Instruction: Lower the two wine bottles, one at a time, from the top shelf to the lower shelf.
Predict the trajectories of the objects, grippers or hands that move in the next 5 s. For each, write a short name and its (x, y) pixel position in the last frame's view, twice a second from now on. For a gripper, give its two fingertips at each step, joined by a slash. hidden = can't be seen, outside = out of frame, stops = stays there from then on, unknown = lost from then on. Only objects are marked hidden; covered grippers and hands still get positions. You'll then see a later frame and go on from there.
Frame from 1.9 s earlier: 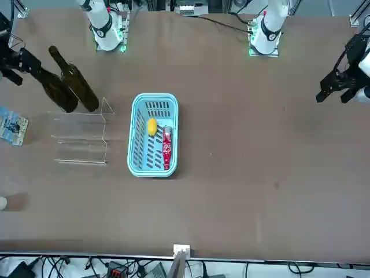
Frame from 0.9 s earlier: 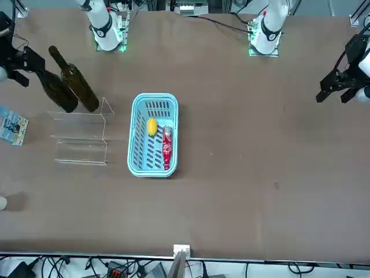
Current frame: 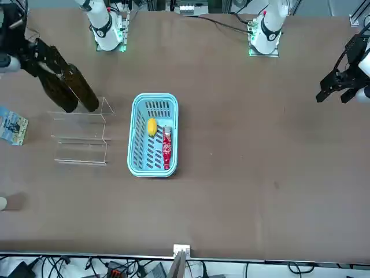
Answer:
left gripper: (58, 65)/(37, 75) (65, 62)/(42, 67) (68, 60)/(45, 65) (70, 57)/(48, 60) (70, 57)/(49, 60) (70, 59)/(50, 62) (69, 60)/(50, 63) (68, 61)/(51, 63) (67, 60)/(53, 63) (66, 60)/(54, 63) (62, 63)/(52, 67)

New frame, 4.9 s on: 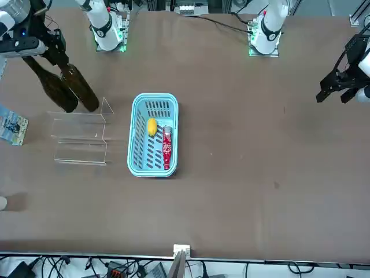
brown square-shouldered wine bottle: (76, 82) (70, 102) (67, 126) (69, 141) (72, 142) (74, 139) (76, 141) stops
left gripper: (65, 59)/(55, 63) (55, 73)/(45, 78) (51, 105)/(44, 110) (57, 126)/(51, 131) (61, 128)/(55, 134) (63, 126)/(57, 132) (65, 127)/(60, 134) (67, 120)/(54, 133) (54, 98)/(37, 111) (41, 76)/(20, 89) (32, 59)/(9, 71)

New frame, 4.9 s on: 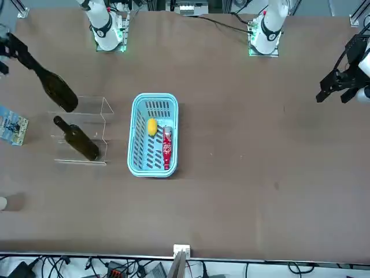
dark slope-shouldered wine bottle: (54, 86) (54, 86) (54, 86) (54, 86) (54, 86) (54, 86) (54, 86) (54, 86) (54, 87) (51, 91) (48, 102)
left gripper: (31, 59)/(7, 72) (37, 59)/(13, 65) (41, 61)/(19, 64) (43, 64)/(23, 66) (44, 64)/(25, 66) (43, 63)/(27, 66) (42, 63)/(29, 65) (40, 63)/(31, 65) (40, 63)/(31, 65) (35, 63)/(26, 67) (32, 75)/(23, 80)

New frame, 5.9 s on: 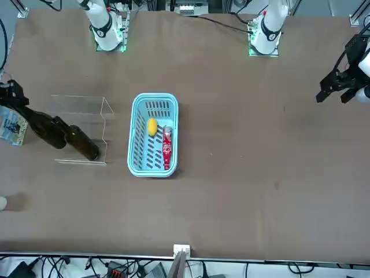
dark slope-shouldered wine bottle: (42, 126) (45, 131) (45, 136) (46, 140) (47, 141) (47, 143) stops
left gripper: (27, 104)/(18, 110) (29, 110)/(21, 117) (29, 117)/(21, 124) (29, 121)/(22, 129) (30, 124)/(23, 131) (31, 126)/(25, 133) (33, 128)/(26, 135) (35, 128)/(26, 137) (35, 123)/(20, 136) (27, 117)/(6, 128) (25, 107)/(1, 114)

